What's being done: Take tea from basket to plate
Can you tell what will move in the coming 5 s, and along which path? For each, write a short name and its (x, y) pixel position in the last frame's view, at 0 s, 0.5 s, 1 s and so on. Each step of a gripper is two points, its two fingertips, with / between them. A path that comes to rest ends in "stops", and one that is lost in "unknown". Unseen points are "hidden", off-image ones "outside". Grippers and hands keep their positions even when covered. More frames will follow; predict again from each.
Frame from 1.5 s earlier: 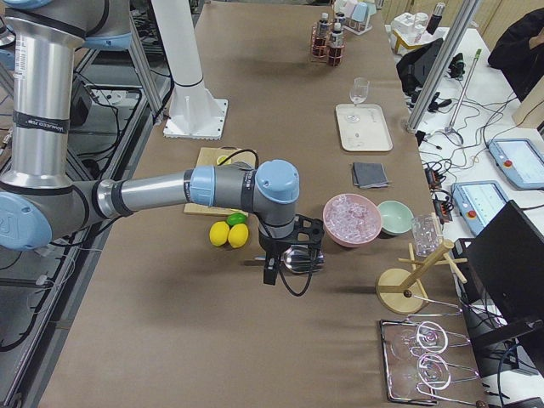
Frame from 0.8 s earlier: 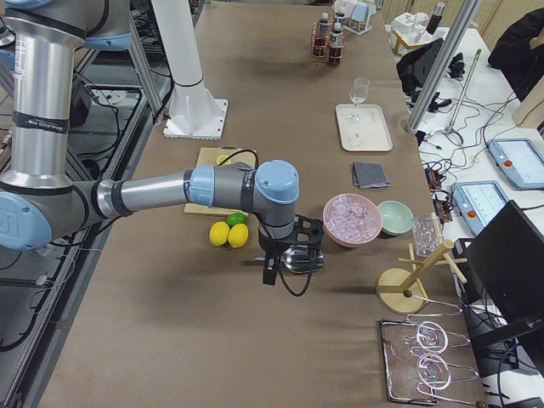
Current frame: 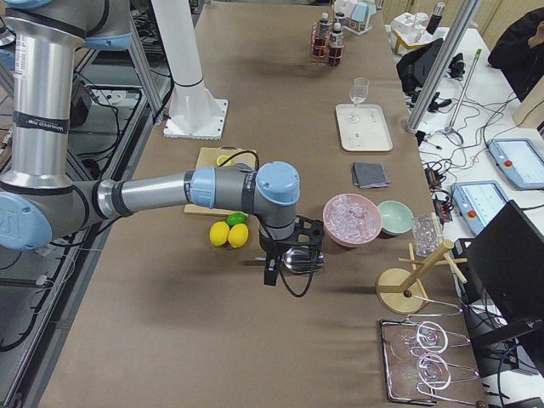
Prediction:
robot's left gripper: outside outside outside outside outside outside outside outside (342, 1)/(326, 1) (341, 1)/(326, 1) (335, 3)/(331, 3)
robot's right gripper: (278, 252)/(273, 282) (280, 254)/(275, 285) (280, 251)/(276, 281) (283, 244)/(279, 275) (283, 245)/(280, 275) (283, 247)/(279, 277) (284, 246)/(280, 276) (284, 245)/(281, 275) (284, 245)/(280, 276) (286, 246)/(283, 277) (291, 242)/(289, 273)

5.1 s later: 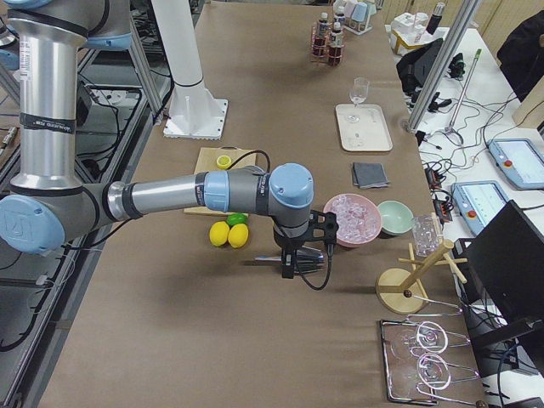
tea bottle with white cap: (335, 44) (333, 44) (332, 44) (329, 48) (325, 60) (320, 72) hidden hidden hidden hidden hidden
copper wire basket: (326, 44) (323, 44) (321, 43) (318, 46) (312, 59) (307, 71) (301, 82) (295, 91) (287, 99) (282, 106) (281, 109)
tea bottle with white cap: (320, 36) (318, 34) (315, 33) (311, 35) (305, 48) (299, 60) (292, 72) (285, 84) (278, 95) (270, 101) hidden
tea bottle with white cap: (337, 29) (335, 28) (332, 27) (329, 30) (323, 42) (317, 53) (312, 65) (307, 76) (303, 83) hidden hidden
robot's left gripper: (335, 2)/(331, 2) outside outside outside (330, 8)/(325, 9) (322, 23)/(317, 24) (312, 37)/(307, 37) (305, 49)/(300, 49) (295, 63)/(290, 63) (290, 67)/(285, 68) (289, 68)/(284, 69)
robot's right gripper: (291, 242)/(289, 273) (291, 243)/(289, 274) (292, 243)/(289, 274) (303, 229)/(301, 258) (325, 193)/(326, 219) (329, 161)/(334, 184) (331, 136)/(340, 158) (332, 118)/(345, 137) (332, 110)/(347, 127) (326, 102)/(343, 117) (312, 97)/(327, 110)

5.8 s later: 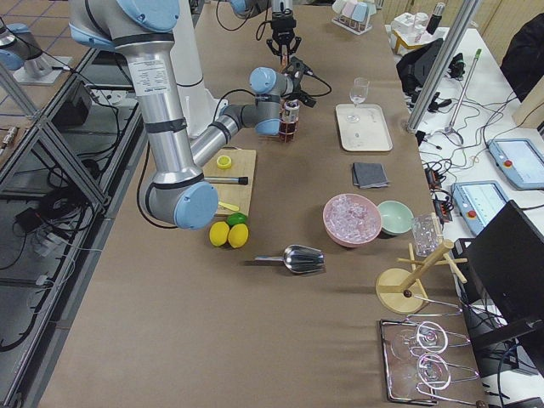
tea bottle with white cap: (289, 119) (289, 119) (289, 119) (289, 118) (289, 116) (289, 114) (288, 112) (288, 109) (287, 105) (285, 101) (291, 99)
robot's right gripper: (299, 89)/(315, 101) (294, 87)/(310, 99) (291, 88)/(307, 100) (288, 89)/(305, 101) (289, 91)/(306, 102) (287, 91)/(303, 102) (287, 93)/(301, 102) (291, 94)/(297, 97) (285, 82)/(291, 86) stops

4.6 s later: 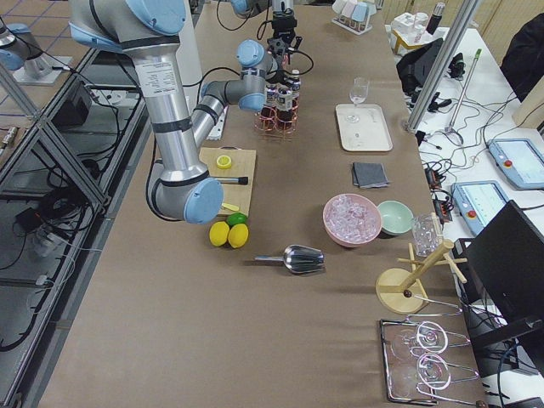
tea bottle with white cap: (285, 100) (292, 99) (299, 97) (311, 100) (327, 107) (341, 111) (354, 112) (366, 113) (372, 114) (369, 118) (365, 121)
copper wire basket: (276, 115) (279, 115) (282, 115) (283, 116) (284, 116) (285, 115) (284, 114) (284, 112) (291, 102) (308, 80) (325, 58)
tea bottle with white cap: (268, 107) (270, 107) (272, 107) (273, 107) (274, 106) (274, 105) (274, 102) (274, 99) (282, 89) (300, 70) (317, 51)
tea bottle with white cap: (292, 94) (292, 95) (292, 96) hidden hidden hidden hidden hidden (302, 82) (317, 62) (333, 42)
robot's left gripper: (290, 68)/(285, 68) (290, 68)/(285, 68) (290, 68)/(285, 68) (290, 68)/(285, 68) (290, 68)/(284, 68) (290, 68)/(284, 68) (290, 68)/(285, 68) (290, 68)/(285, 68) (304, 54)/(299, 55) (319, 36)/(313, 37) (334, 12)/(329, 13)
robot's right gripper: (284, 83)/(291, 86) (288, 82)/(294, 85) (299, 75)/(307, 78) (313, 68)/(320, 71) (326, 71)/(334, 75) (349, 93)/(357, 98) (369, 105)/(376, 110) (381, 91)/(387, 96) (380, 92)/(386, 97) (374, 97)/(379, 101) (371, 99)/(376, 103)

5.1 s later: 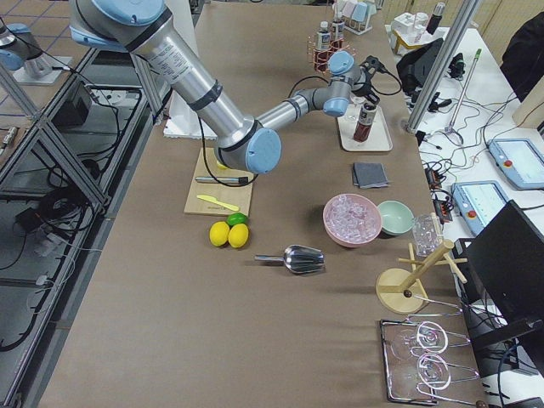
copper wire basket: (330, 53) (328, 41) (326, 31) (315, 39) (320, 42) (323, 44) (323, 44) (326, 47) stops
tea bottle with white cap: (322, 46) (321, 35) (319, 25) (309, 30) (313, 33) (316, 36) (315, 36) (318, 38) stops
tea bottle with white cap: (337, 37) (333, 27) (330, 19) (324, 25) (329, 28) (333, 31) stops
robot's left gripper: (337, 6)/(332, 7) outside outside outside outside/(330, 0) (335, 3)/(331, 3) (335, 3)/(331, 3) (335, 2)/(331, 3) (335, 2)/(331, 3) (335, 3)/(331, 4) (341, 0)/(326, 3)
robot's right gripper: (372, 99)/(377, 104) (367, 89)/(380, 100) (353, 88)/(367, 101) (343, 129)/(355, 145) (332, 185)/(341, 205) (307, 238)/(318, 265) (283, 258)/(286, 289) (281, 267)/(282, 300) (280, 269)/(281, 301) stops

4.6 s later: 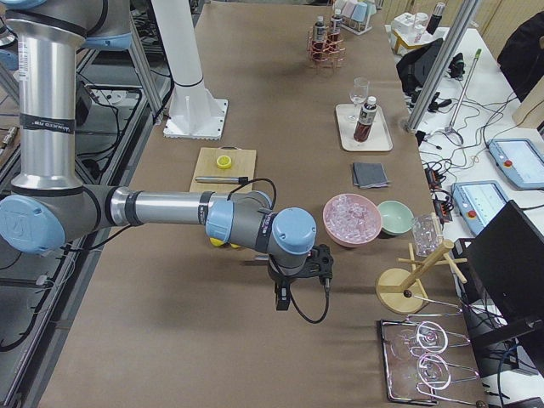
robot's left gripper: (336, 3)/(331, 4) outside/(325, 2) outside outside outside outside outside outside outside stops
robot's right gripper: (280, 269)/(280, 302) (278, 271)/(278, 304) (283, 270)/(285, 302) (287, 263)/(292, 294) (286, 263)/(291, 293) (284, 264)/(289, 294) (285, 263)/(290, 294) stops

